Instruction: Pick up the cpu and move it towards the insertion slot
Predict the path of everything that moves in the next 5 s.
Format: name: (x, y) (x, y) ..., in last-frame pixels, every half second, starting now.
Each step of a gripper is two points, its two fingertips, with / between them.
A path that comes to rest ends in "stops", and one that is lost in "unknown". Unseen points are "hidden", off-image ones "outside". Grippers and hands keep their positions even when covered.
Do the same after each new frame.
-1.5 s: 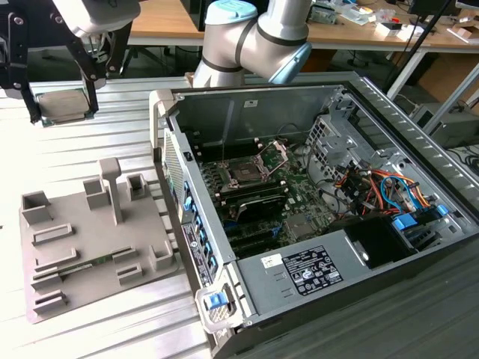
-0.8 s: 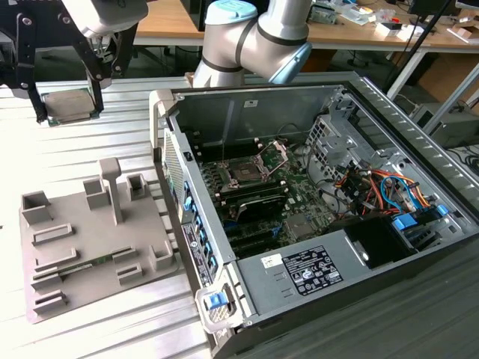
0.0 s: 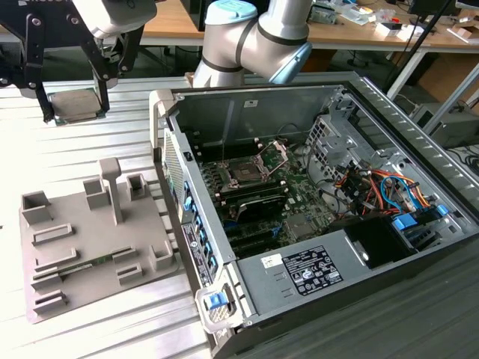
square silver CPU chip: (77, 106) (80, 106) (83, 106) (85, 105) (88, 105) (92, 105) (97, 105) (102, 105) (108, 104) (113, 104) (117, 104)
gripper: (102, 106)/(54, 113) (105, 105)/(58, 113) (108, 105)/(61, 113) (110, 105)/(63, 113) (112, 105)/(66, 112) (115, 105)/(69, 112) (118, 105)/(72, 112) (129, 104)/(85, 111) (131, 104)/(87, 111) (134, 104)/(91, 111) (138, 104)/(95, 111)

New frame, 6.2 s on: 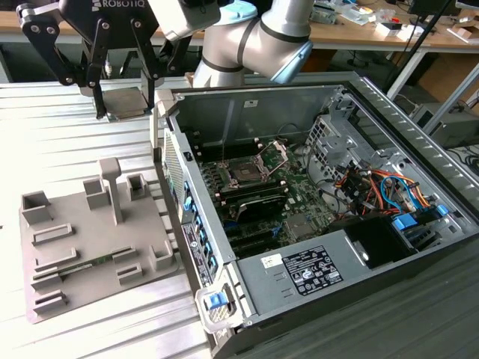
square silver CPU chip: (125, 104) (128, 104) (132, 103) (134, 103) (136, 103) (139, 103) (142, 103) (145, 103) (148, 103) (151, 103) (154, 103)
gripper: (146, 103)/(105, 110) (148, 103)/(107, 110) (151, 103)/(110, 110) (153, 103)/(112, 110) (156, 103)/(115, 110) (158, 103)/(118, 110) (161, 103)/(121, 110) (164, 103)/(124, 110) (166, 103)/(127, 109) (170, 102)/(130, 109) (172, 102)/(133, 109)

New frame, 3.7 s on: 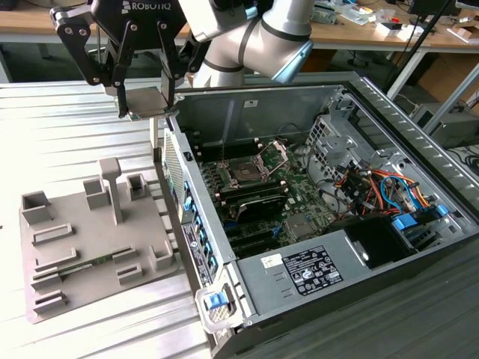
square silver CPU chip: (147, 103) (149, 103) (152, 103) (155, 102) (157, 102) (159, 102) (161, 102) (163, 102) (165, 102) (168, 102) (170, 102)
gripper: (165, 103)/(125, 109) (168, 103)/(128, 109) (171, 102)/(132, 109) (173, 102)/(134, 109) (175, 102)/(136, 109) (177, 102)/(138, 109) (178, 102)/(140, 109) (180, 102)/(142, 109) (182, 102)/(144, 109) (184, 102)/(147, 108) (187, 102)/(149, 108)

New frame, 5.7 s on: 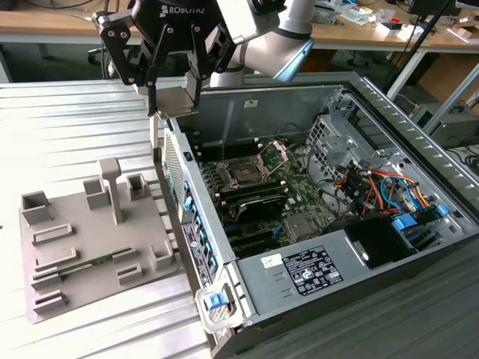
square silver CPU chip: (174, 102) (177, 103) (180, 103) (182, 103) (184, 103) (185, 103) (187, 103) (189, 103) (191, 103) stops
gripper: (190, 102)/(154, 109) (193, 102)/(157, 109) (195, 102)/(159, 109) (197, 102)/(161, 109) (199, 102)/(163, 109) (201, 103)/(165, 109) (202, 103)/(167, 109) (204, 103)/(169, 109) (205, 103)/(171, 109) (207, 103)/(173, 109) (209, 103)/(175, 109)

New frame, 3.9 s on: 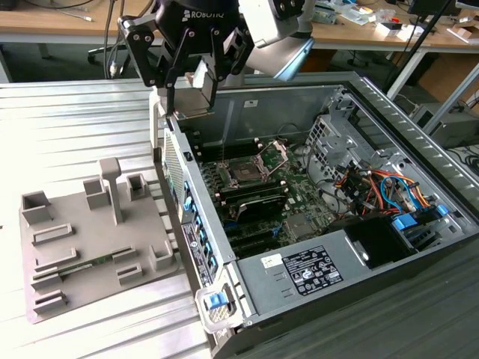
square silver CPU chip: (191, 103) (193, 103) (194, 103) (196, 103) (198, 103) (199, 103) (201, 103) (202, 103) (204, 103) stops
gripper: (205, 103)/(170, 109) (207, 103)/(172, 109) (209, 103)/(174, 109) (210, 103)/(176, 109) (212, 103)/(178, 109) (213, 103)/(179, 109) (215, 103)/(181, 109) (217, 103)/(183, 110) (218, 103)/(185, 110) stops

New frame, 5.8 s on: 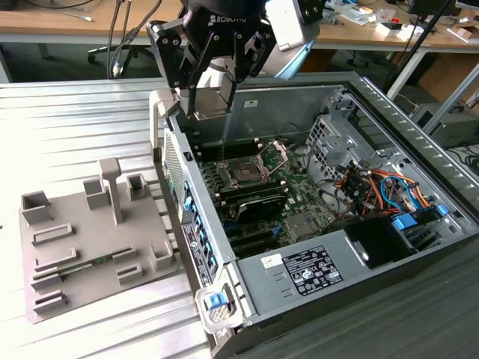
square silver CPU chip: (210, 104) (211, 104) (212, 104) (213, 104) (215, 104) (216, 104) (218, 104) (220, 104) (221, 104) stops
gripper: (223, 104)/(190, 110) (225, 104)/(192, 110) (226, 104)/(193, 110) (227, 104)/(194, 110) (228, 104)/(196, 110) (229, 104)/(197, 110) (230, 104)/(198, 110) (232, 104)/(201, 110) (233, 104)/(202, 110) stops

